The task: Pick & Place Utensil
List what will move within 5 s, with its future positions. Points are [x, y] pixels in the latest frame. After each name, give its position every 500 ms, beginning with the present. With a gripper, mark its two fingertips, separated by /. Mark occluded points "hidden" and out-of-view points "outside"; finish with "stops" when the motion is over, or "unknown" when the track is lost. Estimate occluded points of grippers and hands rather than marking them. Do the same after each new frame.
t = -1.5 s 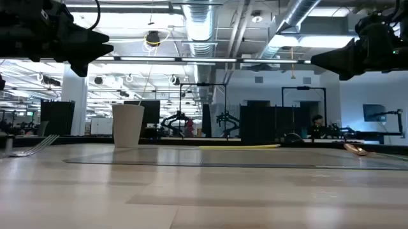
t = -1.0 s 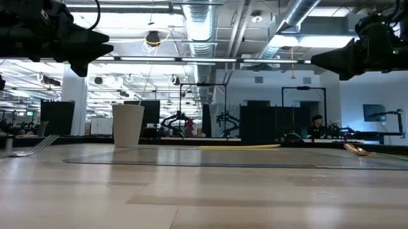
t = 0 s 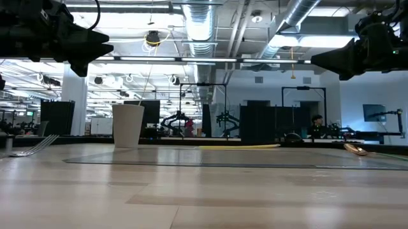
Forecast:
robot's right gripper: [311, 60]/[310, 62] [311, 60]/[310, 62] [311, 60]/[310, 62] [311, 60]/[310, 61] [311, 60]/[310, 62] [311, 60]/[310, 62] [320, 30]/[317, 34] [327, 20]/[324, 26] outside outside outside

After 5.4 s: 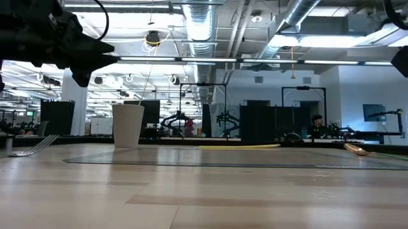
white bowl: hidden hidden [293, 64] [236, 110] [221, 126] [212, 130] stops
robot's left gripper: [117, 58]/[114, 49] [118, 49]/[114, 39] [116, 23]/[111, 11] stops
robot's right gripper: outside outside [276, 76]/[276, 77] [251, 116]/[251, 116] [242, 118]/[242, 119] [241, 118]/[244, 120] [253, 93]/[255, 97] [290, 47]/[290, 52] [350, 91]/[352, 93] [385, 123]/[389, 123] [388, 148]/[393, 147]

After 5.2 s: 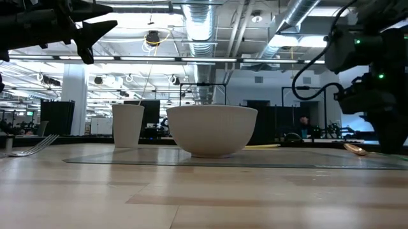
gold spoon with green handle: [381, 154] [382, 155] [382, 155] [382, 155] [382, 155] [371, 153] [363, 154] stops
robot's right gripper: [388, 155]/[394, 154] [383, 156]/[388, 155] [379, 151]/[386, 152] [376, 150]/[383, 151] [378, 161]/[387, 161] [368, 152]/[368, 152] [336, 102]/[336, 102] [366, 136]/[368, 136] [376, 158]/[380, 157] [375, 157]/[376, 156] [378, 165]/[378, 164]

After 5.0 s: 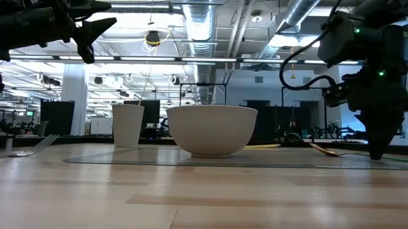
gold spoon with green handle: [363, 154] [363, 154] [323, 117] [278, 93] [249, 95] [247, 111] [244, 117] [239, 119] stops
robot's left gripper: [116, 18]/[111, 6] [116, 18]/[111, 6] [117, 20]/[112, 8] [138, 16]/[137, 11] [158, 45]/[158, 45] [174, 87]/[174, 87] [185, 103]/[185, 103] [185, 102]/[185, 102] [186, 95]/[186, 95] [175, 8]/[175, 8] [167, 21]/[167, 21]
robot's right gripper: [378, 165]/[378, 164] [373, 164]/[373, 164] [322, 119]/[322, 120] [281, 105]/[281, 105] [256, 90]/[256, 90] [252, 115]/[252, 115] [249, 114]/[249, 114] [239, 112]/[240, 115] [238, 92]/[239, 95] [234, 20]/[233, 22] [236, 52]/[234, 54]

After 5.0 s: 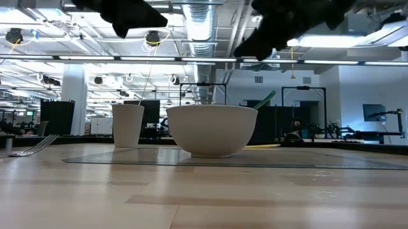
fork with orange handle: [8, 151] [8, 151] [8, 151] [8, 151] [11, 151] [88, 47] [145, 55] [166, 56] [179, 67] [187, 75] [192, 79]
robot's left gripper: [167, 21]/[167, 21] [107, 70]/[107, 63] outside outside outside [112, 52]/[113, 51] [163, 66]/[164, 64] [179, 71]/[180, 70] [181, 82]/[183, 80] [190, 87]/[193, 86] [194, 87]/[196, 86]
robot's right gripper: [236, 52]/[234, 54] [235, 93]/[233, 94] [231, 88]/[230, 89] [231, 87]/[229, 89] [232, 88]/[230, 90] [230, 87]/[228, 88] [234, 93]/[233, 95] [242, 103]/[240, 104] [240, 100]/[238, 101] [246, 108]/[244, 109] [246, 108]/[244, 109]

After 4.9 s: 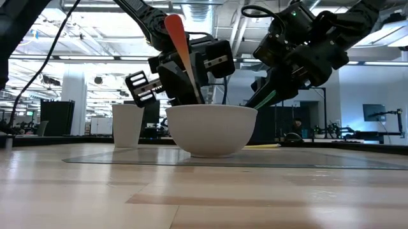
fork with orange handle: [191, 78] [196, 82] [199, 98] [201, 107] stops
white paper cup: [127, 126] [127, 126] [127, 126] [127, 126] [127, 126] [127, 126] [127, 126] [127, 126] [133, 118] [164, 98] [148, 123]
robot's left gripper: [193, 87]/[195, 86] [199, 91]/[201, 90] [198, 100]/[208, 94] [203, 71]/[211, 60] outside outside [146, 66]/[148, 64] [132, 107]/[135, 107] [140, 98]/[140, 98] [165, 71]/[165, 71] [154, 101]/[154, 101]
robot's right gripper: [246, 108]/[244, 109] [246, 108]/[244, 109] [246, 108]/[244, 109] [246, 108]/[244, 109] [237, 85]/[236, 87] [262, 31]/[260, 34] [258, 56]/[258, 58] [257, 62]/[257, 63] [257, 62]/[257, 63] [254, 56]/[254, 57] [254, 56]/[254, 57]

